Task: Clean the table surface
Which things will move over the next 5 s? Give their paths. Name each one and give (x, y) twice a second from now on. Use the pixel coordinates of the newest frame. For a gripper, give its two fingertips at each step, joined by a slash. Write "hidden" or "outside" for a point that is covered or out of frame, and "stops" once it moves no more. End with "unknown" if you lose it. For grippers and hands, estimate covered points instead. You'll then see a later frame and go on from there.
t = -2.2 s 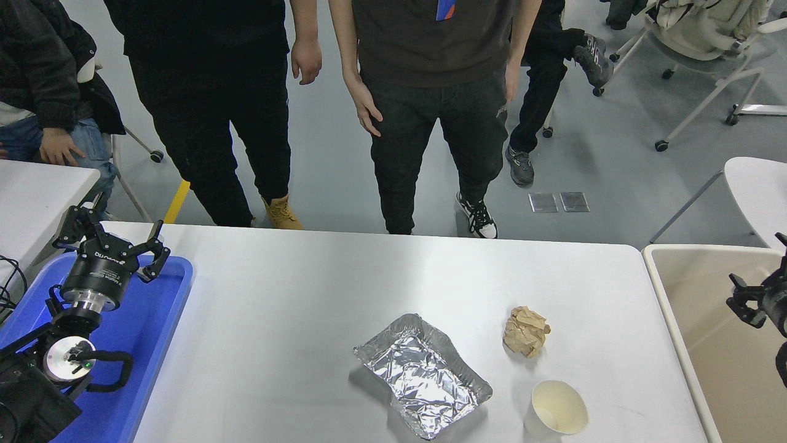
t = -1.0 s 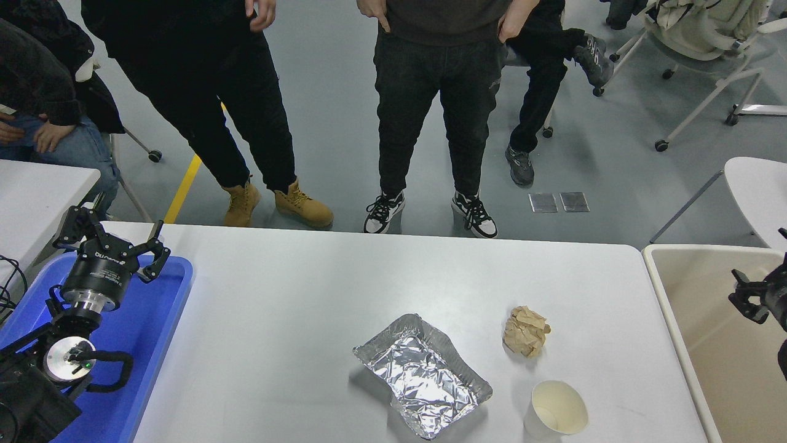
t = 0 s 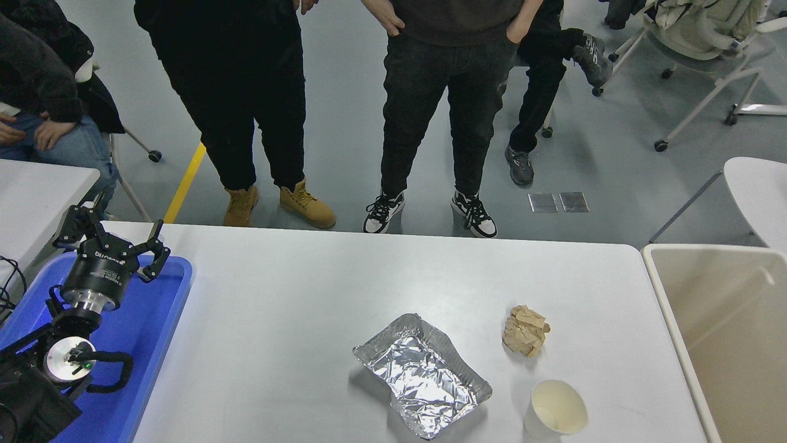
robot's right gripper: outside outside (735, 278)/(784, 301) (683, 336)/(732, 339) (660, 361)/(708, 358) (600, 366)/(642, 356) (566, 383)/(606, 371) (564, 394)/(603, 384) (557, 407)/(596, 396) (559, 409)/(585, 401) (576, 409)/(576, 409)

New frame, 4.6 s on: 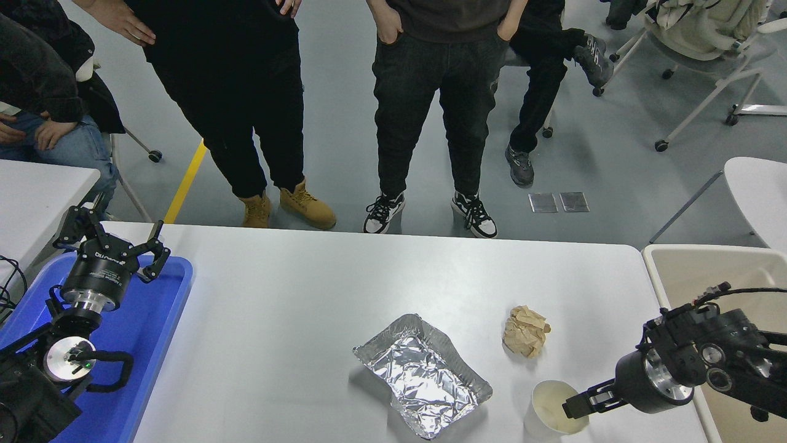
white paper cup: (556, 412) (570, 405) (593, 379) (638, 321) (683, 257) (727, 219) (773, 224) (782, 246) hidden hidden (782, 343)
robot's right gripper: (562, 410)/(582, 403) (577, 408)/(577, 408) (588, 387)/(588, 387) (639, 347)/(639, 347) (677, 261)/(677, 261) (727, 221)/(727, 221) outside outside outside outside outside

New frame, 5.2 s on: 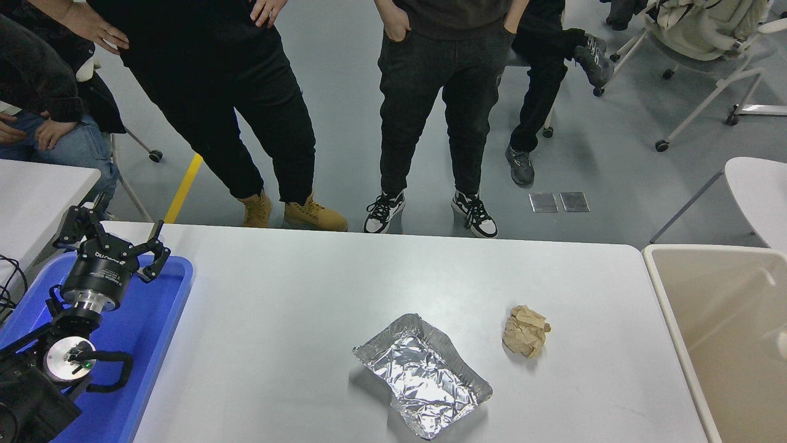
white paper cup: (782, 343) (767, 358) (766, 359) hidden hidden hidden hidden hidden hidden hidden hidden
robot's right gripper: outside (778, 377)/(778, 377) (768, 377)/(769, 381) (768, 349)/(781, 401) (775, 315)/(785, 365) outside outside/(773, 138) (773, 65)/(717, 114) (709, 140)/(657, 175) (716, 177)/(660, 203) (714, 191)/(658, 217)

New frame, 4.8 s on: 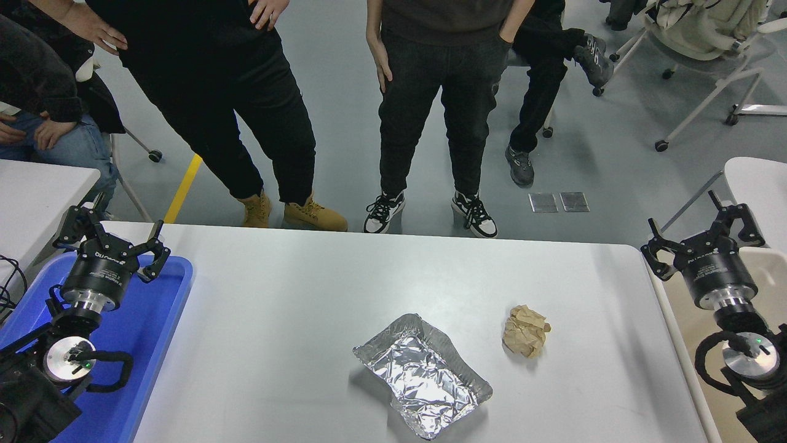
robot's right gripper: (715, 190)/(658, 215) (720, 185)/(665, 214) (730, 180)/(676, 211) (692, 155)/(661, 200) (635, 147)/(645, 188) (565, 193)/(599, 211) (486, 259)/(523, 253) (433, 313)/(467, 293) (417, 343)/(449, 316) (426, 353)/(455, 326) (434, 367)/(460, 342)

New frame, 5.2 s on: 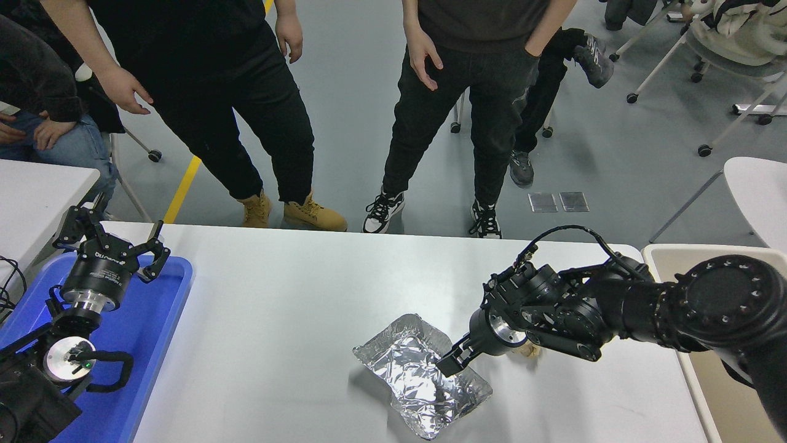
aluminum foil tray: (423, 374) (427, 369) (435, 358) (441, 347) (469, 312) (499, 269) (514, 239) (589, 201) (707, 196) (776, 214) hidden
robot's right gripper: (437, 371)/(461, 347) (453, 365)/(453, 365) (457, 362)/(457, 362) (461, 354)/(461, 354) (490, 321)/(490, 321) (522, 283)/(522, 283) (535, 253)/(535, 253) (604, 218)/(604, 218) (718, 222)/(718, 222) outside outside

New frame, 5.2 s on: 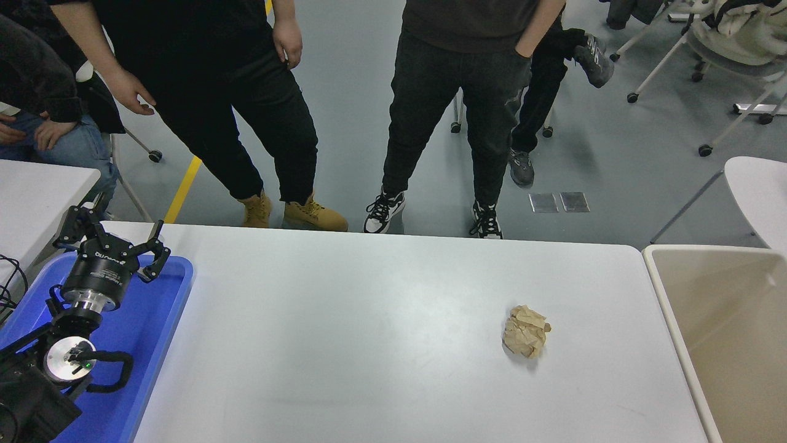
aluminum foil tray: hidden (781, 304) (766, 339) (756, 344) (753, 346) hidden hidden hidden hidden hidden hidden
robot's right gripper: outside outside outside (776, 380)/(776, 380) (770, 375)/(779, 385) (771, 340)/outside outside outside outside outside/(712, 43) (705, 91)/(649, 129)

